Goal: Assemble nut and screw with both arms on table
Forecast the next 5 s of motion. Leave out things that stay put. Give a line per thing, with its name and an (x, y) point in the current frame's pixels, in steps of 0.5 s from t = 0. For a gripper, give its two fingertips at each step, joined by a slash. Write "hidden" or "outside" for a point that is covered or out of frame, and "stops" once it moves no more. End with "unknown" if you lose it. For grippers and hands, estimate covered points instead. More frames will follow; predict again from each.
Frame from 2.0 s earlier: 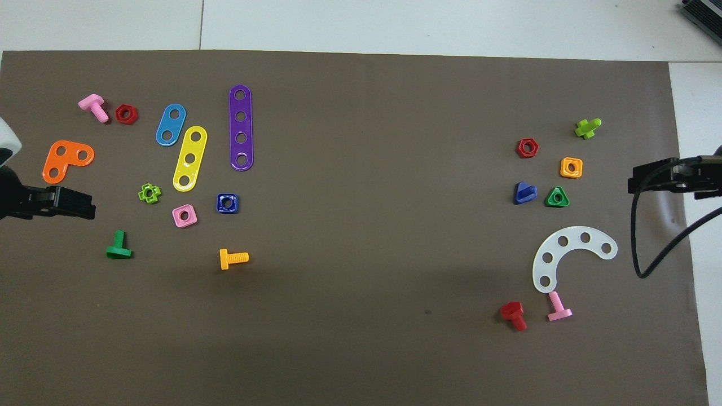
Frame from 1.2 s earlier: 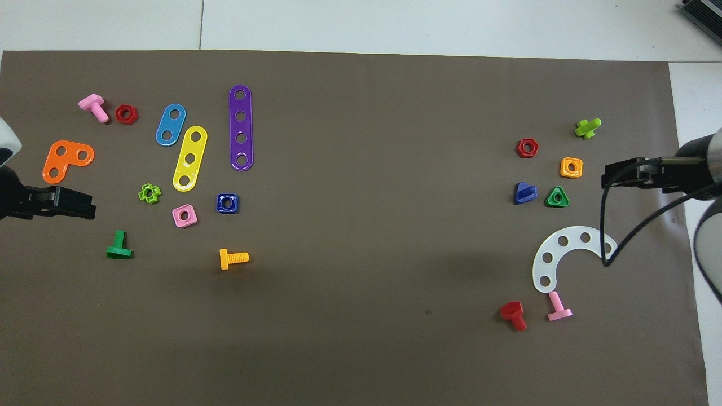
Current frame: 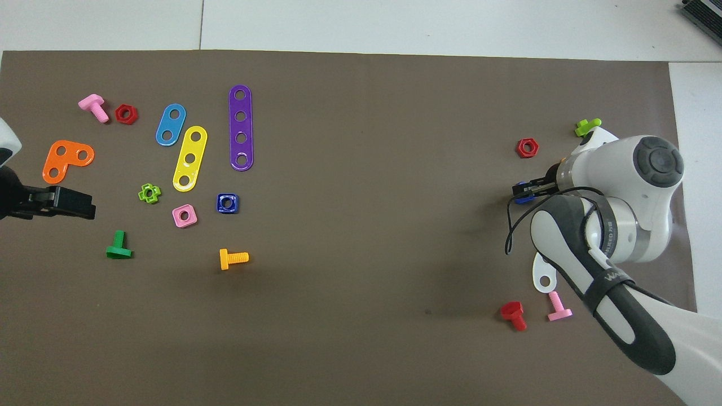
blue triangular-head screw: (525, 193) (525, 193) (525, 193) (525, 193) (525, 193) (529, 182) (473, 163) (396, 169) hidden hidden hidden
robot's left gripper: (87, 211)/(28, 212) (87, 211)/(28, 212) (87, 211)/(28, 212) (87, 211)/(28, 212) (87, 211)/(28, 212) (92, 211)/(33, 211) (92, 209)/(33, 209) (92, 192)/(33, 191) (118, 201)/(62, 198) (152, 197)/(101, 195) (190, 184)/(144, 184)
robot's right gripper: (547, 184)/(519, 190) (540, 183)/(520, 187) (537, 186)/(519, 190) (536, 187)/(519, 191) (531, 189)/(523, 190) (535, 177)/(526, 178) (476, 151)/(467, 151) (377, 166)/(367, 165) (337, 193)/(329, 192) (330, 197)/(322, 195) (344, 201)/(318, 198)

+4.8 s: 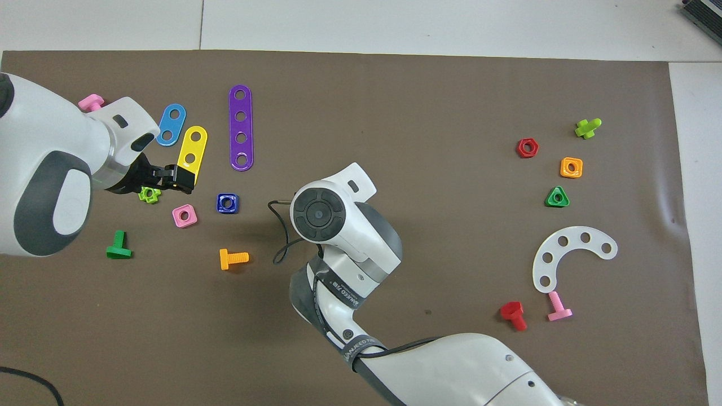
blue square nut: (227, 203) (227, 203) (227, 203) (227, 203) (227, 203) (227, 203) (227, 203) (227, 203) (245, 192) (268, 193) (322, 195)
robot's left gripper: (186, 186)/(139, 186) (202, 191)/(161, 191) (225, 194)/(189, 196) (235, 193)/(204, 196) (236, 199)/(211, 201) (237, 201)/(215, 203) (235, 202)/(216, 203) (235, 200)/(216, 201) (250, 187)/(230, 190) (295, 189)/(274, 192) (328, 193)/(307, 198)
robot's right gripper: (338, 201)/(324, 199) (360, 186)/(319, 178) (463, 152)/(415, 138) (560, 177)/(506, 169) (648, 195)/(591, 191) (696, 199)/(638, 197) (709, 187)/(647, 180) (686, 184)/(625, 180) (684, 184)/(623, 181) (688, 185)/(626, 181) (691, 188)/(630, 183)

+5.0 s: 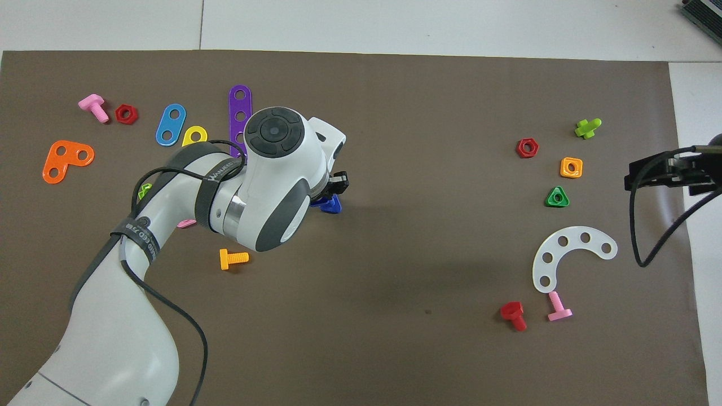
robot's left gripper: (326, 192)/(306, 197) (337, 196)/(317, 201) (339, 193)/(319, 199) (338, 192)/(319, 197) (339, 191)/(319, 196) (338, 194)/(318, 200) (340, 195)/(320, 201) (339, 196)/(320, 202) (343, 194)/(316, 203) (314, 165)/(285, 176) (201, 150)/(168, 154)

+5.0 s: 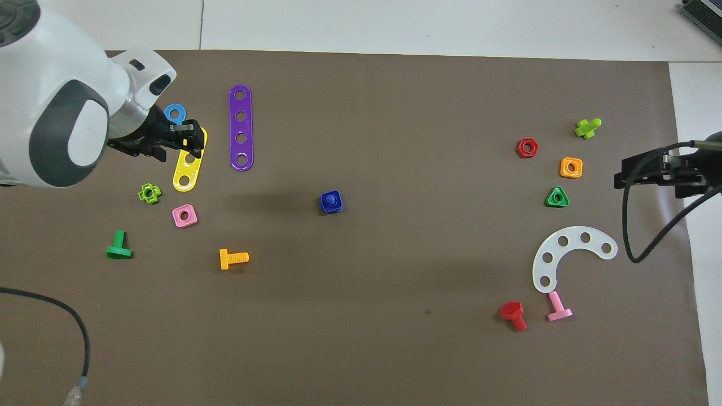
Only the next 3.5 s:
robot's left gripper: (197, 151)/(164, 154) (133, 180)/(99, 180) (102, 205)/(63, 204) (94, 207)/(33, 207) (90, 202)/(29, 202) (85, 197)/(24, 200) (86, 197)/(25, 200) unknown

